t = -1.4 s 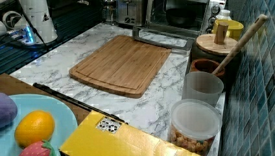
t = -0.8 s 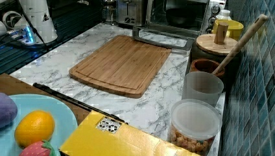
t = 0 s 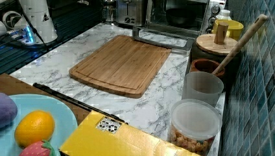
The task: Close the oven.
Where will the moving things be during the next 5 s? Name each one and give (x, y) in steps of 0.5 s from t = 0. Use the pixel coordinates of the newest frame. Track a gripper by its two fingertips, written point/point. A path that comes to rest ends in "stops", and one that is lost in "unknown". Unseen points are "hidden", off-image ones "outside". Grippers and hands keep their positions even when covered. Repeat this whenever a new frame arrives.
toaster oven glass door: (167, 34) (167, 34) (167, 34) (167, 34) (167, 34) (167, 34) (167, 34) (167, 34) (167, 31) (168, 28) (170, 22)
robot gripper: outside outside (134, 19)/(149, 23) (134, 27)/(148, 32) (135, 35)/(147, 41) (139, 37)/(150, 42) (139, 37)/(150, 42) (139, 37)/(150, 42) (139, 33)/(150, 38) (141, 26)/(152, 31) (147, 15)/(159, 20)

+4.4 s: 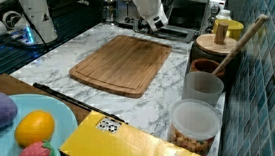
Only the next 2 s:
toaster oven glass door: (168, 29) (170, 23) (172, 18) (175, 15) (177, 13)
robot gripper: (140, 28)/(150, 33) (146, 17)/(158, 22) (151, 6)/(165, 12) outside outside

